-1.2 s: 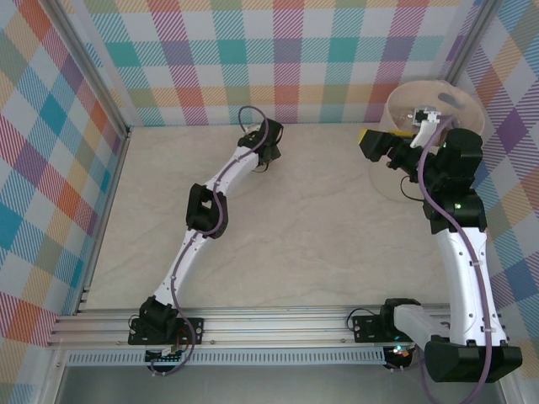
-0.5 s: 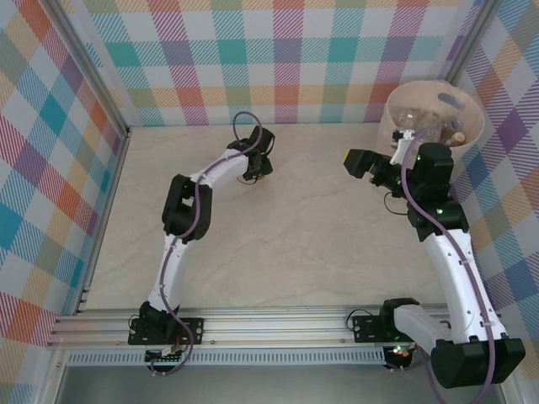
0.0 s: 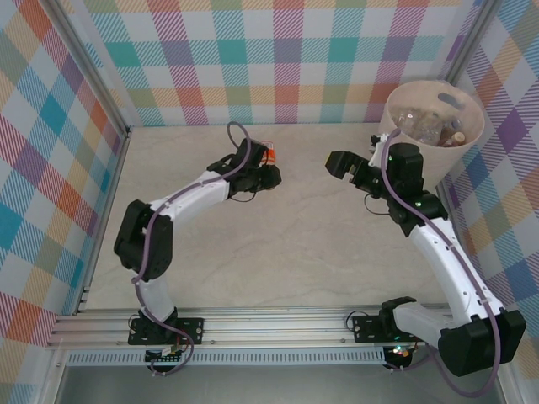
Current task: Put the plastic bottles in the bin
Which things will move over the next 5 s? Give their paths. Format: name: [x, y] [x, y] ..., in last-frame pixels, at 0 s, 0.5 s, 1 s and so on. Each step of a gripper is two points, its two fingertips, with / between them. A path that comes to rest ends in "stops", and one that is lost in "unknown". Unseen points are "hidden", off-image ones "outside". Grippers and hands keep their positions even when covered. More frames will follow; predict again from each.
plastic bottle with orange label: [266, 163] [286, 159] [297, 162] [308, 166] [351, 143] [416, 109] hidden [470, 114] hidden hidden hidden
robot's left gripper: [264, 181]/[275, 177] [283, 178]/[290, 176] [301, 186]/[306, 186] [304, 187]/[308, 187] [299, 187]/[311, 187] [294, 184]/[308, 185] [300, 180]/[316, 178] [303, 180]/[320, 175] [301, 182]/[319, 176] stops
robot's right gripper: [327, 158]/[349, 168] [318, 153]/[334, 167] [304, 144]/[315, 157] [306, 149]/[314, 156] [332, 129]/[344, 135] [442, 85]/[464, 93] [469, 86]/[492, 91] [467, 102]/[490, 107] [455, 106]/[478, 110] [424, 98]/[454, 102] [413, 95]/[445, 102]

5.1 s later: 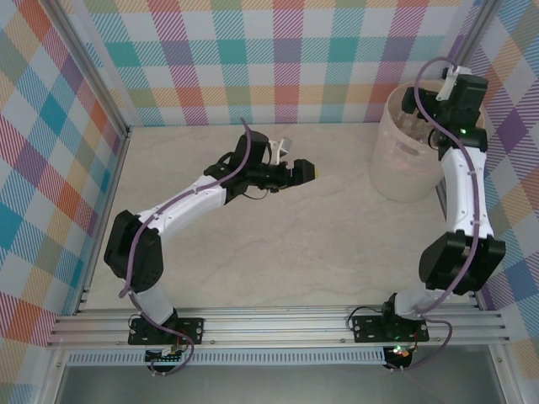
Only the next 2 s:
robot's left gripper: [297, 182]/[317, 176] [239, 170]/[266, 164] [161, 192]/[192, 179] [151, 209]/[180, 199] [165, 210]/[194, 205]
robot's right gripper: [414, 94]/[447, 101] [393, 123]/[422, 130] [365, 159]/[388, 163] [359, 191]/[384, 199] [359, 194]/[386, 196]

